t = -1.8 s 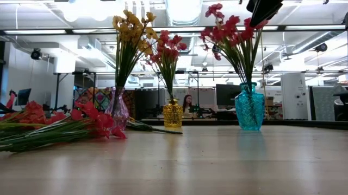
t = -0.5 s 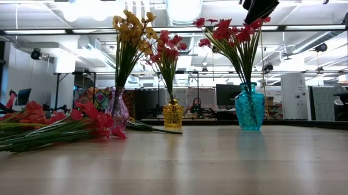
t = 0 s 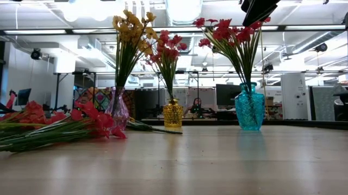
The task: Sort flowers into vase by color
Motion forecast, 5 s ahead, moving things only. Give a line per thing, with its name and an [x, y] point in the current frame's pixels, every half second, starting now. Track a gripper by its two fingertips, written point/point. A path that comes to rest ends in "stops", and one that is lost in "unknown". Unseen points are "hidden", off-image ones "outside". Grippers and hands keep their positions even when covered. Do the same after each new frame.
robot's right gripper: [250, 19]/[247, 24] [250, 19]/[247, 24] [251, 19]/[247, 24] [251, 19]/[247, 24] [251, 19]/[247, 24] [251, 19]/[247, 24] [251, 19]/[247, 24] [249, 18]/[246, 22] [251, 16]/[248, 21] [259, 25]/[254, 29] outside

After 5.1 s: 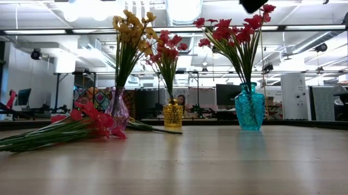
red flower bouquet with long stem: hidden hidden [125, 11] [140, 11] [154, 11] [168, 11] [188, 11] [214, 9] [198, 10] [199, 7] [201, 3]

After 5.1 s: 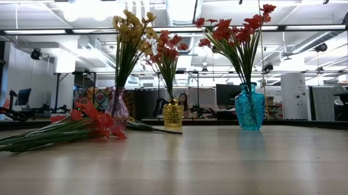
red flower bouquet with long stem: [196, 3] [182, 5] [182, 6] [184, 7] [193, 10] hidden hidden hidden hidden [181, 12] [178, 13]
robot's right gripper: outside outside outside [182, 7]/[182, 7] [193, 18]/[193, 18] outside outside outside outside outside outside

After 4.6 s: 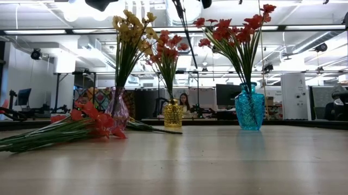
red flower bouquet with long stem: [181, 12] [177, 14] [174, 15] [171, 15] [166, 12] [182, 10] [177, 8] [174, 8] [169, 8] [163, 8] [164, 8]
robot's right gripper: outside outside [173, 5]/[174, 6] [167, 6]/[167, 6] outside outside outside outside outside outside outside

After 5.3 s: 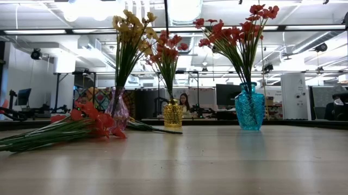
red flower bouquet with long stem: [166, 8] [166, 8] [167, 8] [171, 9] [178, 13] [184, 16] [179, 19] [174, 22] [174, 26] [174, 29] [175, 32]
robot's right gripper: outside outside outside outside outside [184, 1]/[184, 1] [172, 23]/[172, 23] [173, 30]/[173, 30] [174, 38]/[174, 38] stops

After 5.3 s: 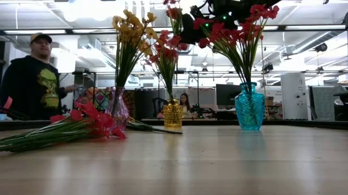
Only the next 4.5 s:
red flower bouquet with long stem: [176, 33] [177, 34] [177, 33] [179, 25] [189, 31] [201, 41] [211, 40] [217, 40] [222, 49] [225, 42]
robot's right gripper: [174, 40]/[174, 40] [174, 40]/[175, 40] [174, 41]/[174, 41] [176, 28]/[176, 28] [191, 41]/[191, 41] [198, 49]/[198, 49] [206, 52]/[206, 52] [213, 46]/[213, 46] [217, 59]/[217, 59] [216, 53]/[216, 53]

